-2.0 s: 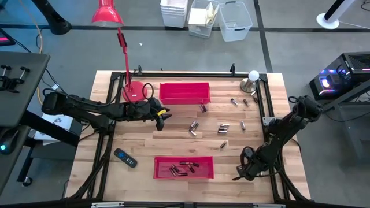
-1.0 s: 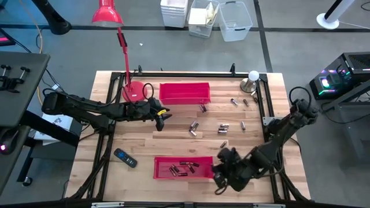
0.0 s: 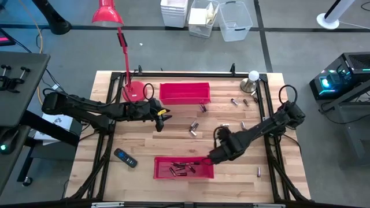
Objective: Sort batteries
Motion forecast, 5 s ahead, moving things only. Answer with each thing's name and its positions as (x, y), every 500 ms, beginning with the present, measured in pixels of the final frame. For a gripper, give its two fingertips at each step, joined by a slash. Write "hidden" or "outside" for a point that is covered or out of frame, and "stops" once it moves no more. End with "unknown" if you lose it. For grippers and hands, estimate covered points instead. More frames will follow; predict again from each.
robot's right gripper: (229, 147)/(236, 143) (225, 143)/(232, 145) (221, 145)/(227, 146) (226, 144)/(227, 144) (223, 143)/(225, 142) (223, 145)/(225, 145) (216, 143)/(217, 142) (196, 158)/(197, 157) (197, 166)/(198, 165) (198, 167)/(199, 165) (198, 169)/(200, 164)

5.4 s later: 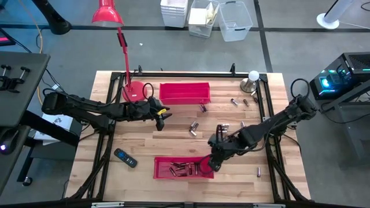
robot's left gripper: (170, 110)/(172, 114) (171, 108)/(173, 113) (174, 101)/(176, 106) (173, 99)/(175, 103) (172, 96)/(175, 101) (170, 96)/(173, 101) stops
robot's right gripper: (210, 159)/(214, 154) (229, 141)/(234, 137) (233, 140)/(238, 138) (232, 136)/(236, 133) (229, 129)/(234, 127) (225, 124)/(231, 124) (222, 130)/(226, 127) stops

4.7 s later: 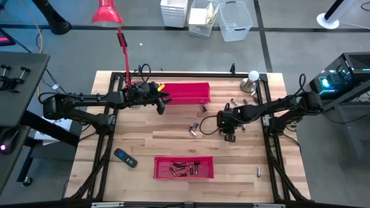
black battery: (195, 127) (195, 127) (195, 127) (195, 127) (195, 127) (195, 127) (195, 127) (195, 127) (195, 127) (197, 128) (204, 135)
robot's left gripper: (170, 95)/(172, 99) (170, 95)/(172, 99) (170, 95)/(172, 99) (170, 95)/(172, 99) (172, 96)/(173, 101) (173, 97)/(174, 102) (175, 99)/(176, 104) (173, 88)/(174, 91) (176, 93)/(177, 96) stops
robot's right gripper: (224, 131)/(224, 127) (224, 132)/(224, 128) (229, 128)/(229, 127) (216, 128)/(217, 127) (195, 154)/(195, 153) (190, 168)/(191, 165) (198, 160)/(203, 151) (215, 134)/(222, 132) (198, 121)/(204, 122) (194, 125)/(201, 125) (197, 128)/(205, 128)

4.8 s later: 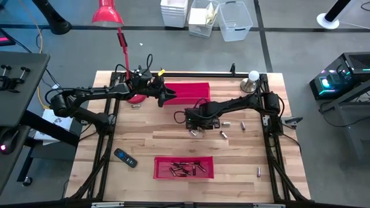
black battery: (201, 129) (209, 143) hidden hidden hidden hidden hidden hidden (208, 165) stops
robot's left gripper: (175, 93)/(177, 96) (175, 93)/(176, 96) (176, 93)/(176, 96) (175, 93)/(176, 96) (175, 92)/(176, 96) (175, 92)/(176, 96) (173, 88)/(174, 92) (173, 91)/(174, 95) (164, 118)/(164, 118) (144, 146)/(144, 146) (147, 173)/(147, 173)
robot's right gripper: (197, 129)/(204, 129) (200, 129)/(208, 127) (219, 161)/(222, 153) (224, 166)/(223, 158) (223, 166)/(223, 161) (223, 158)/(223, 157) (226, 152)/(226, 151) (208, 166)/(209, 164) (208, 161)/(209, 153) (228, 146)/(229, 146) (224, 158)/(224, 158)

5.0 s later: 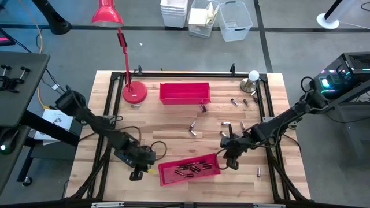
robot's left gripper: (147, 173)/(147, 173) (155, 167)/(155, 167) (150, 158)/(150, 158) (147, 177)/(147, 177) (154, 165)/(154, 165) (142, 157)/(142, 157) (155, 128)/(155, 128) (164, 115)/(164, 115) (164, 111)/(164, 111) stops
robot's right gripper: (224, 158)/(224, 158) (222, 162)/(222, 162) (217, 167)/(217, 167) (216, 166)/(216, 166) (213, 166)/(213, 166) (225, 154)/(225, 154) (217, 119)/(217, 119) (206, 114)/(208, 114) (205, 112)/(210, 109) (205, 111)/(210, 109) (219, 124)/(219, 123)

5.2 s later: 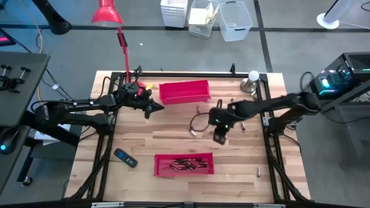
black battery: hidden (202, 160) (204, 168) stops
black battery: hidden (246, 102) hidden hidden hidden hidden hidden hidden (197, 160) (197, 163) (196, 167)
robot's right gripper: (215, 135)/(215, 134) (207, 161)/(207, 159) (219, 130)/(223, 124) (239, 105)/(246, 104) (242, 104)/(248, 103) (245, 108)/(246, 107) (237, 106)/(238, 106) (203, 125)/(203, 125) (193, 152)/(193, 151) (200, 166)/(200, 162) (230, 118)/(236, 114)

